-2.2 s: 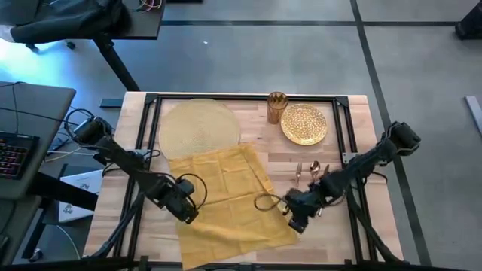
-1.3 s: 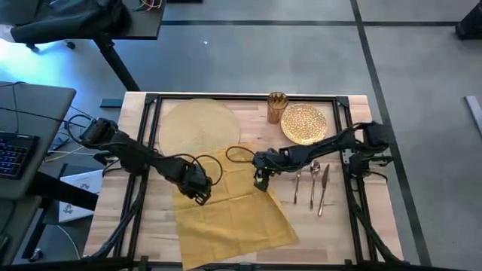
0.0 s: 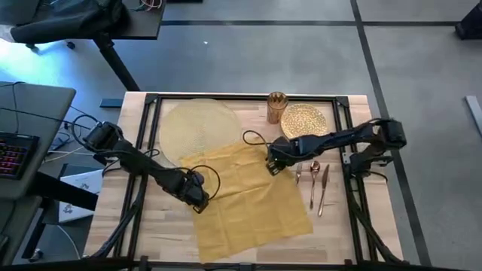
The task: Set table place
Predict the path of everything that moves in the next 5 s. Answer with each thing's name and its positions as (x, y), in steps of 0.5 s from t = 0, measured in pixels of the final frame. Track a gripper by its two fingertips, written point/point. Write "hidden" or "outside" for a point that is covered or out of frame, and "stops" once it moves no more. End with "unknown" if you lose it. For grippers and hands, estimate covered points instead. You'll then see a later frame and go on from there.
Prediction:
yellow cloth napkin: (245, 199) (245, 198) (227, 196) (231, 195) (235, 194) (235, 194) (235, 194) (235, 194) (236, 196) (238, 203) (238, 205)
left gripper: (198, 205)/(200, 202) (204, 209)/(206, 205) (192, 197)/(194, 194) (187, 190)/(189, 187) (186, 175)/(184, 170) (188, 159)/(179, 154) (188, 154)/(179, 150) (189, 156)/(186, 154) (192, 167)/(190, 164) (189, 197)/(189, 194) (187, 203)/(186, 200)
right gripper: (269, 166)/(270, 163) (268, 157)/(269, 154) (268, 168)/(269, 165) (269, 174)/(269, 171) (271, 168)/(270, 162) (273, 165)/(270, 155) (273, 166)/(270, 156) (273, 162)/(271, 155) (272, 153)/(272, 149) (272, 149)/(272, 146) (274, 153)/(274, 150)

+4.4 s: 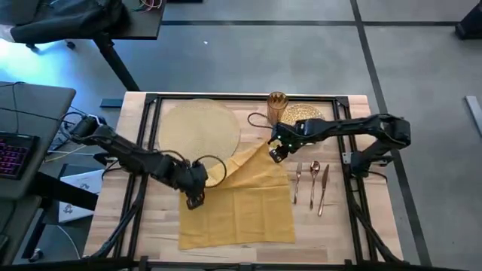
left gripper: (190, 196)/(189, 193) (187, 202)/(187, 199) (185, 206)/(185, 203) (185, 198)/(185, 195) (185, 192)/(185, 189) (185, 190)/(185, 187) (185, 189)/(185, 186) (185, 186)/(185, 183) (187, 185)/(186, 182) (193, 196)/(192, 193) (188, 203)/(188, 200)

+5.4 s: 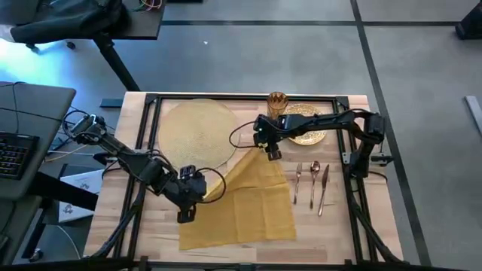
yellow cloth napkin: (242, 206) (242, 206) (243, 191) (243, 175) stops
left gripper: (185, 207)/(185, 204) (185, 209)/(184, 205) (181, 177)/(180, 174) (178, 145)/(177, 142) (182, 162)/(181, 159) (186, 179)/(185, 176) (189, 192)/(188, 189) stops
right gripper: (263, 148)/(263, 145) (266, 147)/(266, 144) (276, 139)/(276, 136) (287, 132)/(287, 129) (286, 152)/(286, 149) (286, 173)/(286, 170) (286, 190)/(286, 187) (288, 195)/(287, 191) (288, 197)/(286, 193) stops

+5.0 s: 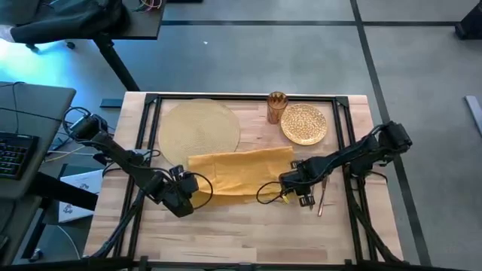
right gripper: (286, 199)/(285, 195) (288, 198)/(286, 195) (286, 193)/(285, 190) (291, 195)/(290, 192) (290, 199)/(289, 195) (290, 213)/(288, 207) (290, 217)/(288, 211) (291, 219)/(289, 213) stops

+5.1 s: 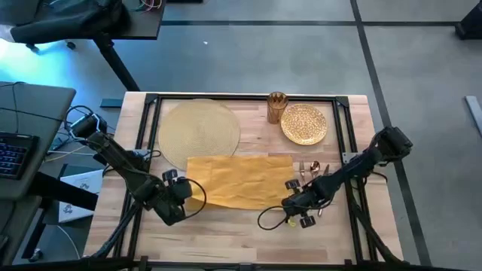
yellow cloth napkin: (240, 182) (241, 184) (243, 184) (244, 185) (246, 184) (249, 177) (249, 177) (249, 181) (249, 185) (249, 188) (249, 190)
left gripper: (184, 197)/(183, 194) (185, 198)/(184, 195) (188, 199)/(187, 196) (191, 200)/(190, 197) (188, 178)/(188, 175) (191, 157)/(191, 154) (192, 163)/(191, 160) (193, 180)/(192, 177) (194, 196)/(193, 193) (193, 202)/(192, 199) (191, 204)/(191, 201)
right gripper: (291, 221)/(289, 217) (294, 221)/(291, 216) (295, 216)/(293, 211) (296, 210)/(295, 206) (295, 178)/(294, 174) (294, 147)/(294, 144) (298, 157)/(297, 154) (300, 181)/(299, 178) (302, 204)/(302, 201) (303, 215)/(303, 212) (300, 220)/(299, 217)

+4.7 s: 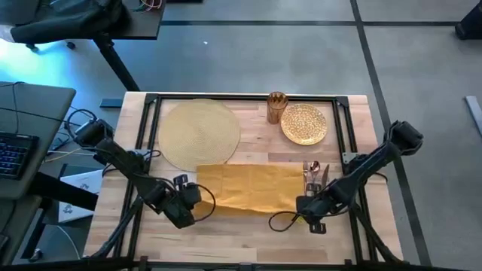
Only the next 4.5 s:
yellow cloth napkin: (249, 189) (249, 190) (247, 194) (246, 197) (244, 201) (242, 203) (242, 203) (242, 203) (240, 203) (238, 202)
left gripper: (193, 202)/(192, 199) (191, 205)/(190, 202) (191, 209)/(191, 205) (191, 213)/(192, 208) (191, 217)/(193, 208) (194, 211)/(198, 199) (203, 198)/(209, 186) (218, 194)/(224, 182) (235, 189)/(247, 175) (249, 189)/(266, 175)
right gripper: (302, 217)/(301, 214) (299, 223)/(298, 220) (297, 214)/(296, 210) (294, 205)/(294, 201) (290, 199)/(289, 193) (285, 189)/(283, 182) (285, 176)/(283, 170) (283, 175)/(282, 171) (277, 172)/(276, 169) (275, 172)/(274, 169)

